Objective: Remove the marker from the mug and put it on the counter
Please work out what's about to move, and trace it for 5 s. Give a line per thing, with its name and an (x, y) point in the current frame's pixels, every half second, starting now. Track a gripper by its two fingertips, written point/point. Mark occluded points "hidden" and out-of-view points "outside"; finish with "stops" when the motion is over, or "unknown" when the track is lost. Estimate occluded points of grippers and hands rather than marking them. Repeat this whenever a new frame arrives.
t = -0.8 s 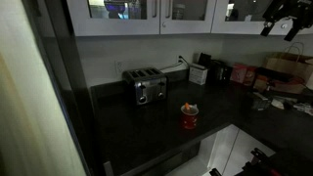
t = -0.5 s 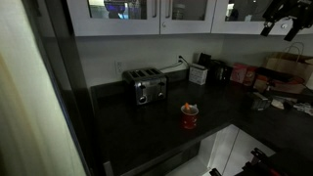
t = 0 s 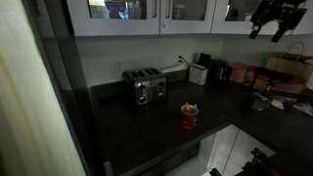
orange marker: (189, 111) (189, 111) (189, 111) (189, 111) (189, 111) (189, 111) (189, 111) (189, 111) (190, 111) (189, 103) (205, 100)
gripper: (271, 41)/(252, 38) (222, 60)/(206, 61) (205, 78)/(191, 81) (204, 79)/(190, 81) (198, 90)/(185, 95) (193, 102)/(184, 105) (192, 106)/(186, 107) (192, 109)/(186, 110) (188, 110)/(185, 111) (187, 98)/(184, 99) (205, 91)/(202, 92)

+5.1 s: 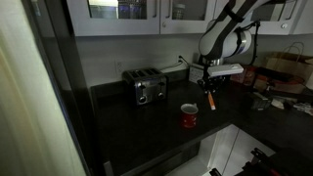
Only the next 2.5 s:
orange marker: (211, 101) (213, 106) (207, 108) stops
gripper: (210, 96)/(207, 96) (212, 102)/(209, 102) (206, 104)/(204, 104) (208, 99)/(198, 101) (212, 89)/(199, 91) (216, 87)/(203, 89)

